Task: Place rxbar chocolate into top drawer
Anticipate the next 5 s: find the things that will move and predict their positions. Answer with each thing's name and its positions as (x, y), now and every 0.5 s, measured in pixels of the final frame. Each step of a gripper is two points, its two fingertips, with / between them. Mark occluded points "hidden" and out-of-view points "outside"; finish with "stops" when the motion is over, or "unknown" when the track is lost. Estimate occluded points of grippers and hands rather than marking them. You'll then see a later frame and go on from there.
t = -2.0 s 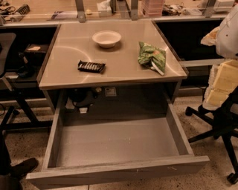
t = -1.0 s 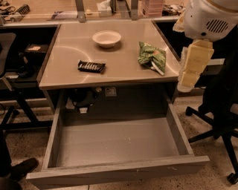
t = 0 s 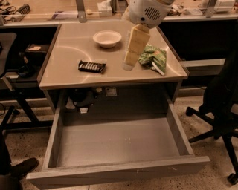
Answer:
robot gripper: (127, 68)/(123, 18) (123, 70)/(121, 20) (112, 68)/(115, 23) (109, 63)/(114, 21) (102, 64)/(108, 24) (94, 65)/(101, 26) (91, 64)/(98, 28) (86, 67)/(94, 32) (84, 69)/(93, 36) (84, 73)/(92, 41) (84, 76)/(94, 46)

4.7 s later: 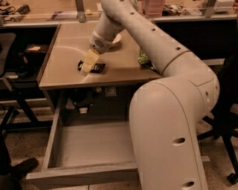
black rxbar chocolate bar: (91, 67) (91, 67) (91, 67) (92, 67) (92, 65) (93, 65) (96, 66) (102, 69) (108, 72) (113, 78) (118, 91)
robot gripper: (83, 75)/(92, 43) (85, 77)/(94, 48) (86, 76)/(94, 53) (88, 72)/(92, 61) (89, 70)/(92, 63) (90, 70)/(93, 63) (93, 70)/(96, 63) (98, 73)/(101, 66) (104, 76)/(107, 69) (109, 83)/(113, 75) (114, 97)/(118, 88)

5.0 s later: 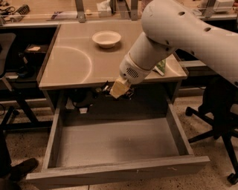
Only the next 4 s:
black rxbar chocolate bar: (118, 91) (118, 95) (116, 111) (115, 125) (113, 131) (112, 132) (112, 132) (111, 134) (111, 138)
robot gripper: (114, 97)/(118, 88) (114, 102)/(117, 93) (112, 118)/(115, 109) (110, 130)/(113, 122) (109, 136)/(112, 129) (108, 138)/(111, 131) (108, 138)/(112, 131) (106, 139)/(112, 130) (101, 141)/(116, 127)

